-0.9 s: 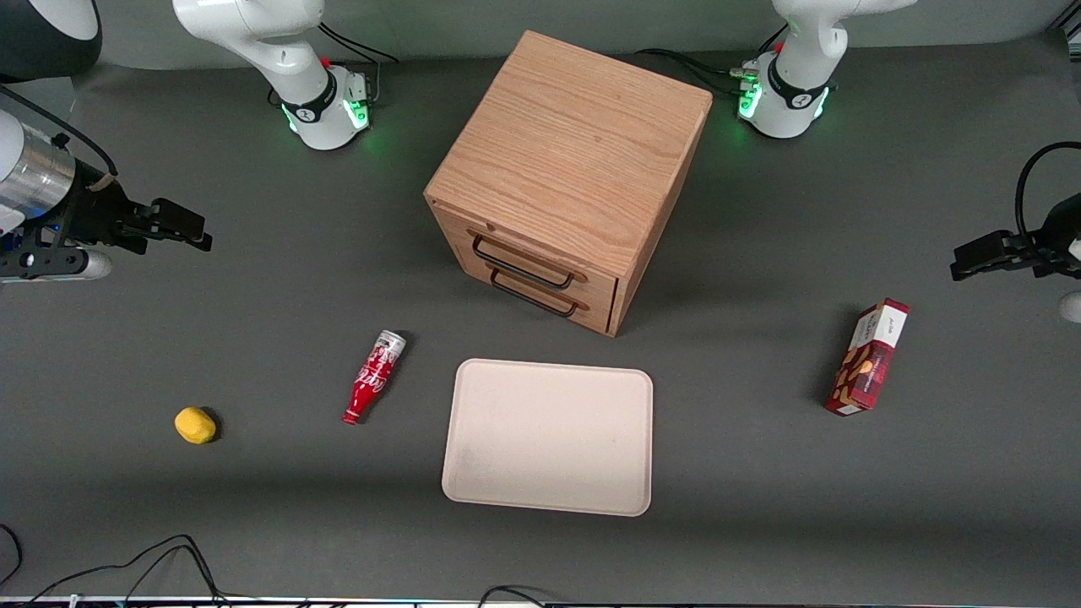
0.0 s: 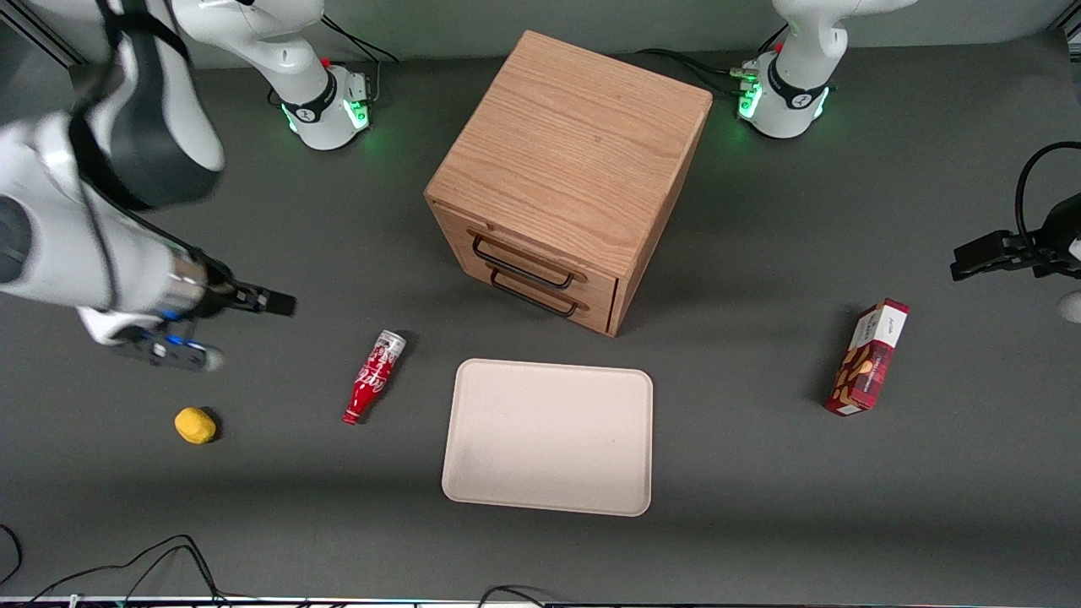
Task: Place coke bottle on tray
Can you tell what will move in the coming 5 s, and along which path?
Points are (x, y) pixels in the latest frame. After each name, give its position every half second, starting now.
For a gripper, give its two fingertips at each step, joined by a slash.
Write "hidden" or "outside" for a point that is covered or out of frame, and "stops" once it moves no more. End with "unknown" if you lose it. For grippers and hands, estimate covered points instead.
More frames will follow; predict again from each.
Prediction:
red coke bottle: (375, 375) (375, 375) (375, 375) (375, 375) (375, 375) (374, 375) (363, 376) (305, 326) (248, 273) (315, 346) (367, 383)
left gripper: (294, 309)/(292, 301) (346, 338)/(330, 326) (395, 365)/(365, 350) (399, 372)/(364, 354) (397, 374)/(366, 358) (392, 372)/(369, 359) (381, 375)/(359, 361) (329, 324)/(303, 308) (277, 269)/(247, 250) (341, 340)/(308, 327) (391, 376)/(359, 366)

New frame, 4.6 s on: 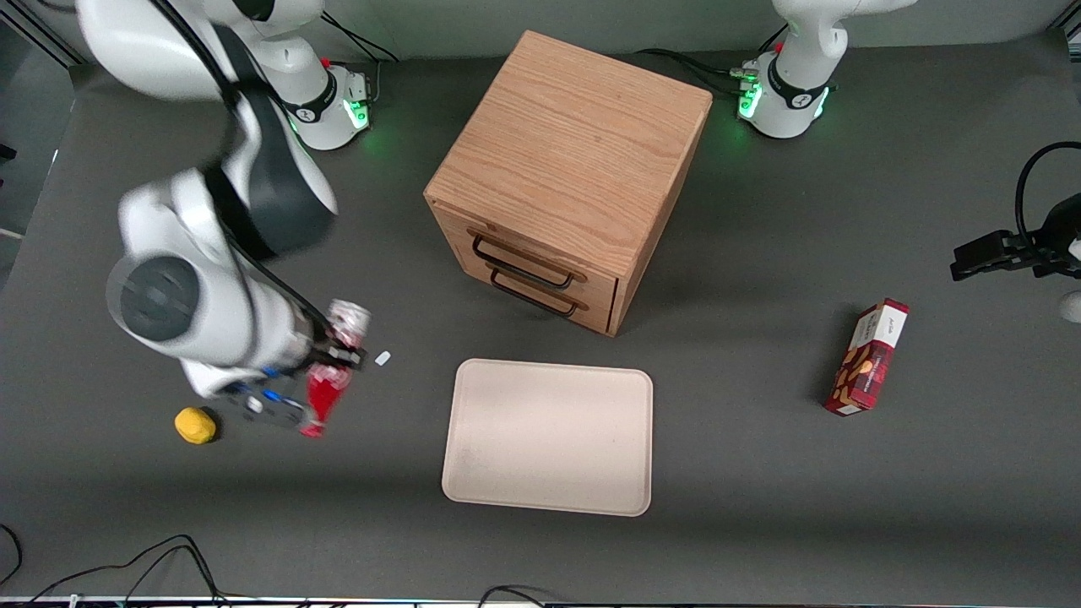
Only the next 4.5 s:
red coke bottle: (334, 367) (379, 389) (424, 412) (469, 435) stops
left gripper: (360, 361)/(326, 350) (402, 382)/(371, 373) (445, 402)/(416, 396) (488, 423)/(461, 419) (500, 426)/(458, 421) (497, 424)/(454, 419) (493, 422)/(451, 417) (490, 421)/(448, 416) (412, 378)/(391, 369) (351, 345)/(348, 333)

